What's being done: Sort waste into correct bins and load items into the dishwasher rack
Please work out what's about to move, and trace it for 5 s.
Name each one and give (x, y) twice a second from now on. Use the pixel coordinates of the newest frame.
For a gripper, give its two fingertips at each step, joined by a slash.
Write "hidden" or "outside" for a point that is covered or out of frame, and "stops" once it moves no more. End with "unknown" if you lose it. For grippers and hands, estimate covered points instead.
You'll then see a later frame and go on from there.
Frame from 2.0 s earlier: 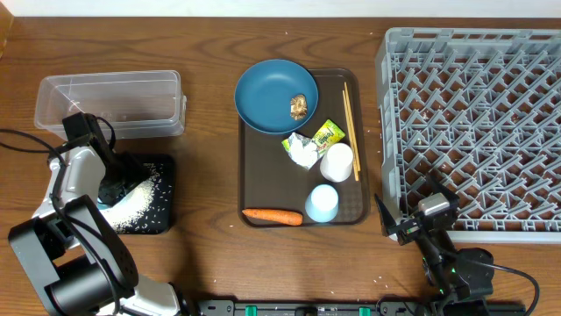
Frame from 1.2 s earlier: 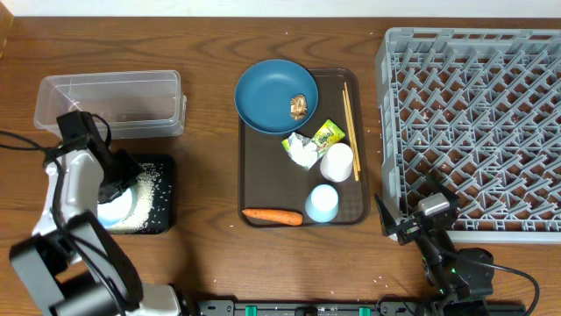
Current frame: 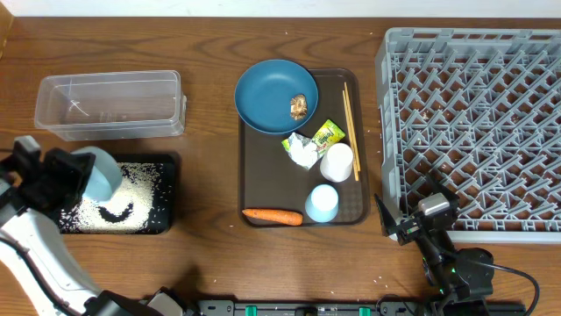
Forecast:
light blue bowl: (98, 174) (87, 155) (127, 147) (182, 149) (228, 159) (265, 168) stops
left gripper: (95, 154)/(89, 161) (79, 142)/(75, 149) (117, 135)/(113, 142) (181, 140)/(176, 145) (240, 156)/(234, 159) (287, 170)/(279, 172) (284, 176)/(274, 181) (281, 182)/(269, 190) (280, 191)/(265, 205) (284, 201)/(265, 226) (290, 204)/(275, 229)

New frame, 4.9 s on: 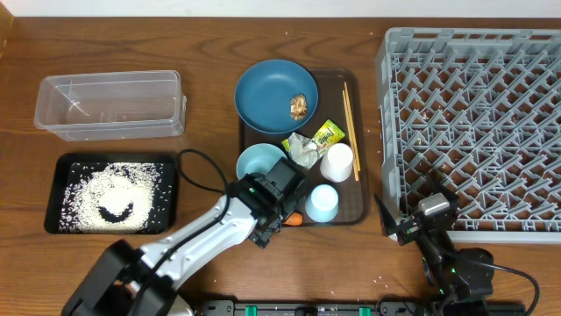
orange carrot: (273, 216) (273, 213) (273, 213) (273, 213) (273, 213) (273, 213) (271, 214) (270, 214) (232, 206) (174, 198) (120, 191)
left gripper: (290, 205)/(274, 229) (290, 203)/(275, 227) (289, 203)/(277, 226) (289, 204)/(278, 224) (288, 205)/(279, 223) (288, 206)/(280, 223) (286, 208)/(279, 224) (285, 209)/(277, 225) (248, 200)/(241, 216) (189, 190)/(184, 207) (131, 182)/(130, 199)

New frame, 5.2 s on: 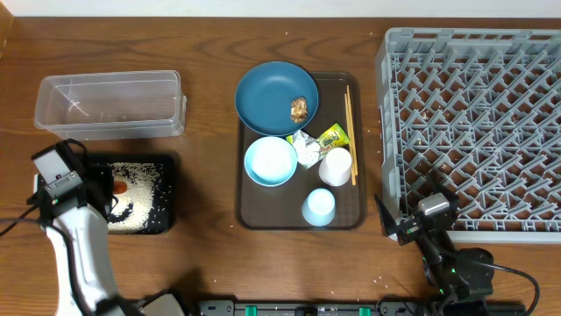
orange carrot: (98, 188) (114, 187) (119, 185) stops
left gripper: (108, 179)/(109, 196) (122, 179)/(122, 196) (119, 172)/(118, 203) (149, 153)/(138, 181) (205, 135)/(188, 156) (278, 118)/(259, 128) (280, 91)/(261, 107) (277, 112)/(249, 126) (273, 112)/(244, 130) stops

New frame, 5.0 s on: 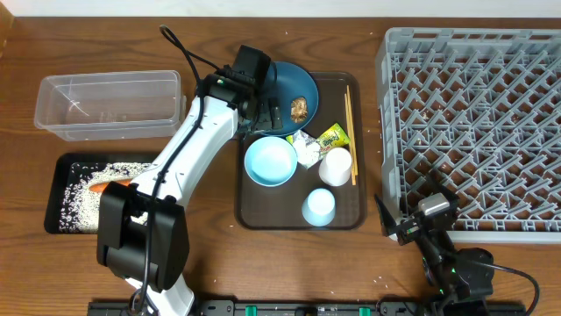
light blue bowl: (270, 162) (270, 162) (270, 162) (270, 162) (270, 162) (267, 167) (263, 175) stops
dark blue plate: (276, 98) (276, 98) (276, 98) (276, 98) (279, 98) (287, 103) (293, 103) (268, 90) (216, 92) (146, 110) (143, 132)
brown food scrap: (299, 110) (299, 110) (299, 110) (299, 110) (300, 110) (307, 118) (312, 122) (289, 107) (234, 99) (149, 97) (132, 130)
crumpled white napkin: (306, 150) (306, 150) (306, 150) (306, 150) (306, 150) (306, 156) (306, 164) stops
yellow-green wrapper: (320, 140) (320, 140) (320, 140) (320, 140) (320, 140) (320, 146) (320, 152) stops
left gripper: (272, 114)/(243, 132) (268, 114)/(236, 130) (268, 110)/(230, 131) (266, 111)/(231, 132) (260, 117)/(241, 129) (260, 118)/(250, 125) (263, 112)/(255, 117) (236, 104)/(228, 109) (186, 116)/(179, 122) (124, 150)/(119, 157) (125, 177)/(120, 184)

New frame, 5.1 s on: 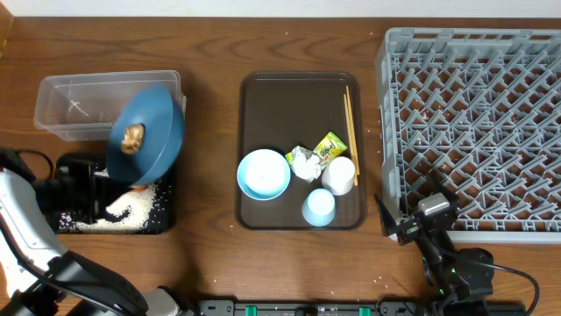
dark blue plate: (146, 136) (139, 162) (137, 173) (120, 166) (98, 159) (75, 152) (64, 143) (65, 149) (66, 155) (67, 162) (61, 170)
brown food scrap: (132, 139) (126, 168) (129, 182) (116, 178) (99, 174) (82, 171) (68, 165) (64, 175) (60, 184) (56, 194) (77, 195)
left gripper: (128, 182)/(124, 189) (130, 210)/(127, 217) (141, 219)/(144, 223) (138, 211)/(144, 214) (125, 201)/(131, 203) (110, 190)/(117, 192) (99, 181)/(106, 183) (87, 187)/(93, 189) (74, 193)/(80, 196) (61, 198)/(67, 203) (58, 200)/(65, 205)

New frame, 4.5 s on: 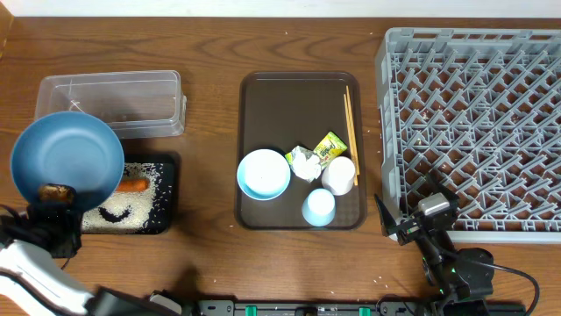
dark blue plate: (67, 162) (61, 170) (48, 173) (15, 161) (8, 169) (13, 168) (20, 167) (31, 161) (31, 158) (32, 158) (39, 139)
brown food scrap: (56, 194) (77, 195) (86, 192) (53, 178) hidden hidden hidden hidden hidden hidden (99, 169)
left gripper: (61, 198)/(67, 203) (58, 200)/(65, 205) (50, 200)/(57, 205) (25, 190)/(32, 195) (18, 178)/(25, 182) (19, 157)/(26, 161) (15, 145)/(22, 150) (12, 143)/(18, 148) (7, 145)/(13, 151) (8, 160)/(15, 165) (10, 169)/(18, 174)

